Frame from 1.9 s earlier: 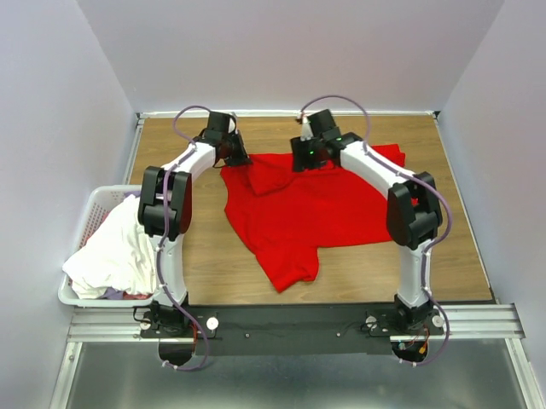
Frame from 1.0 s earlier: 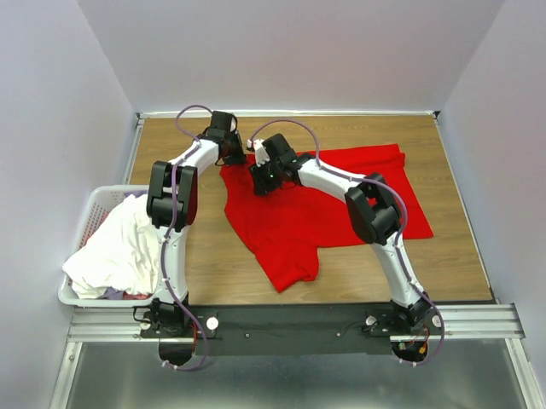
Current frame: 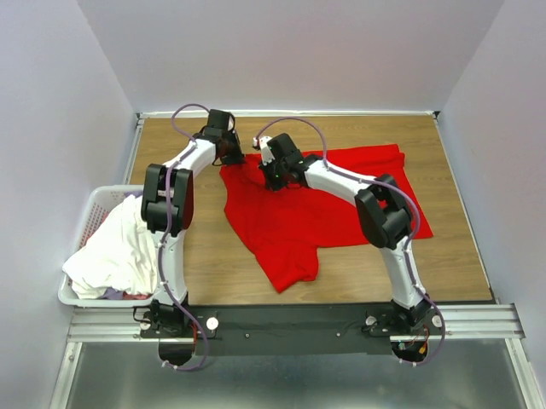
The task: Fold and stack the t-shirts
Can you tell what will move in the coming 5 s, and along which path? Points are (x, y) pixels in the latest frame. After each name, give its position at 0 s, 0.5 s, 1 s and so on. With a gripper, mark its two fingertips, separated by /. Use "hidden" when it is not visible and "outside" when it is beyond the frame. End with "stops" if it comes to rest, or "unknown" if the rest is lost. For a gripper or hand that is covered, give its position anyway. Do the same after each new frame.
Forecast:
robot's left gripper: (243, 161)/(243, 161) (241, 170)/(241, 170) (249, 189)/(249, 189) (253, 191)/(253, 191) (253, 209)/(254, 209) (229, 172)/(241, 167) (232, 165)/(240, 162) (233, 157)/(233, 157) (227, 163)/(227, 163) stops
robot's right gripper: (266, 187)/(266, 187) (278, 186)/(278, 186) (288, 189)/(288, 189) (294, 188)/(294, 188) (298, 197)/(298, 197) (299, 204)/(299, 204) (299, 204)/(299, 204) (300, 205)/(300, 205) (299, 204)/(304, 199) (372, 153)/(379, 155) (377, 151)/(381, 154)

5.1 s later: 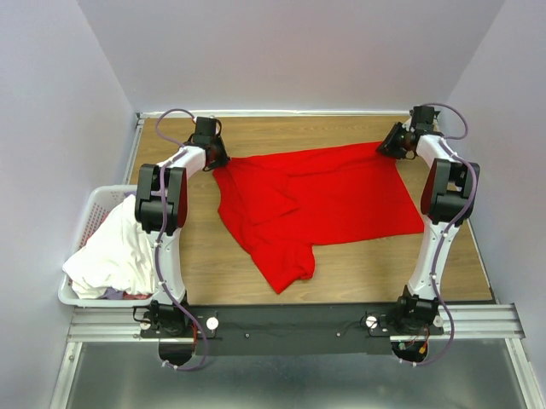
red t-shirt: (311, 202) (310, 199) (312, 192) (314, 188) stops
robot's left gripper: (225, 162)/(225, 162) (225, 159)/(225, 159) (227, 149)/(227, 149) (226, 141)/(233, 139) (223, 142)/(234, 138) (233, 164)/(245, 162) (237, 176)/(249, 174) (235, 182)/(247, 180) stops
robot's right gripper: (377, 150)/(382, 153) (369, 143)/(373, 146) (375, 144)/(377, 148) (387, 138)/(390, 142) (411, 151)/(413, 154) (402, 156)/(404, 159) (400, 156)/(402, 158) (400, 158)/(400, 158) (404, 153)/(404, 153) stops

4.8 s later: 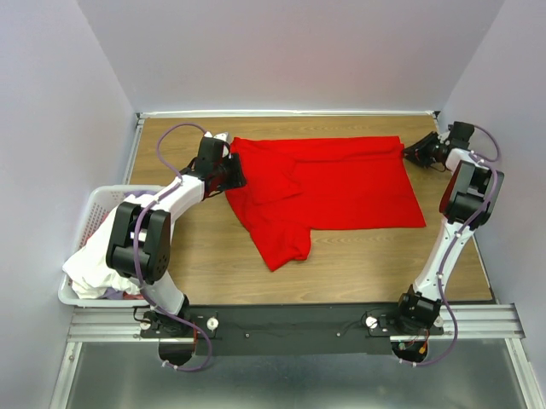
robot's left gripper: (233, 183)/(246, 181) (233, 183)/(246, 181) (233, 182)/(246, 180) (232, 184)/(245, 182) (227, 185)/(239, 183) (226, 184)/(239, 182) (226, 191)/(239, 189) (236, 209)/(249, 209) (238, 220)/(250, 220) (240, 222)/(248, 222) (240, 219)/(240, 219)
robot's right gripper: (402, 152)/(404, 157) (401, 153)/(402, 156) (401, 156)/(401, 156) (401, 158)/(401, 158) (406, 153)/(406, 153) (405, 159)/(406, 159) (387, 173)/(397, 179) (373, 182)/(390, 190) (368, 183)/(388, 191) (368, 186)/(388, 193) (368, 188)/(388, 196)

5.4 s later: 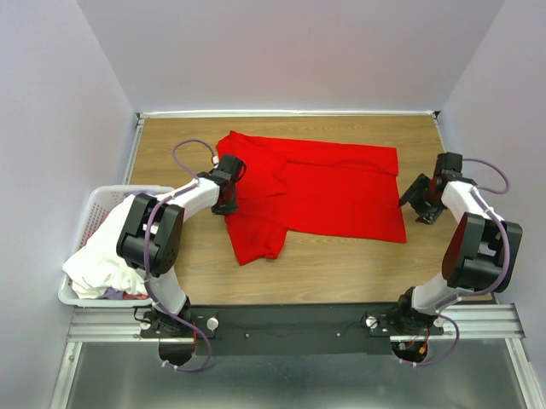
red t-shirt: (305, 191) (305, 191) (305, 191) (304, 191) (304, 191) (303, 189) (302, 181) (301, 175) stops
robot's left gripper: (226, 213)/(226, 213) (229, 212)/(229, 212) (229, 211)/(229, 211) (229, 211)/(229, 211) (229, 211)/(229, 211) (227, 208)/(227, 208) (224, 192)/(224, 192) (225, 182)/(225, 182) (224, 183)/(224, 183) (226, 175)/(226, 175) (222, 171)/(232, 169)
robot's right gripper: (399, 206)/(414, 219) (396, 229)/(407, 239) (394, 234)/(402, 241) (399, 236)/(407, 243) (402, 240)/(403, 241) (406, 230)/(406, 230) (406, 202)/(406, 202) (402, 187)/(402, 187) (400, 188)/(400, 188) stops

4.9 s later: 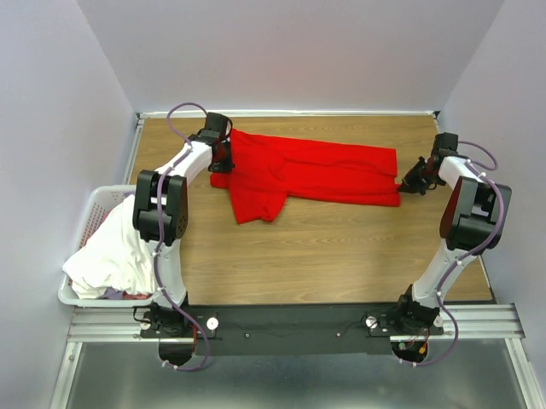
robot's left gripper: (227, 171)/(228, 171) (214, 174)/(235, 171) (231, 214)/(249, 213) (245, 214)/(245, 214) (237, 161)/(237, 161) (244, 146)/(244, 146) (235, 143)/(251, 140) (215, 161)/(233, 156) (204, 179)/(220, 174) (206, 183)/(219, 179) (212, 186)/(221, 183)
robot's right gripper: (398, 189)/(398, 189) (372, 171)/(385, 179) (294, 197)/(304, 201) (269, 212)/(274, 215) (274, 185)/(274, 185) (279, 162)/(279, 162) (291, 149)/(298, 155) (349, 157)/(357, 164) (364, 182)/(372, 190) (370, 187)/(377, 195) (371, 187)/(378, 195)

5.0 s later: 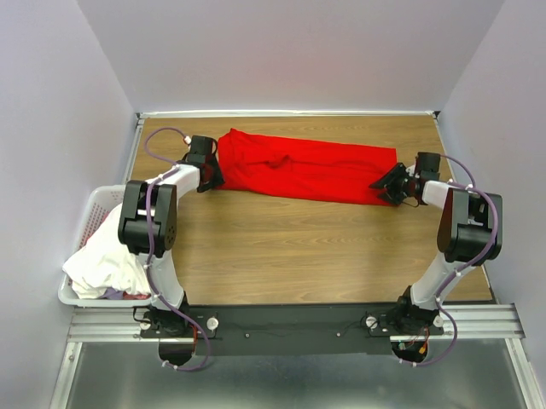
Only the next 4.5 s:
red t-shirt: (304, 168) (308, 178) (312, 188) (314, 193) (314, 193) (313, 194) (307, 202) stops
robot's left gripper: (212, 186)/(221, 183) (216, 190)/(216, 190) (219, 220)/(220, 219) (224, 197)/(236, 194) (248, 212)/(250, 212) (246, 217)/(247, 217) (239, 231)/(240, 231) (235, 205)/(250, 202) (251, 194)/(263, 189) (260, 186)/(263, 185)
robot's right gripper: (371, 187)/(378, 195) (383, 189)/(389, 198) (398, 204)/(403, 214) (329, 173)/(343, 175) (267, 189)/(282, 177) (264, 195)/(278, 181) (274, 175)/(289, 164) (288, 161)/(304, 155) (290, 181)/(304, 179) (292, 184)/(306, 182)

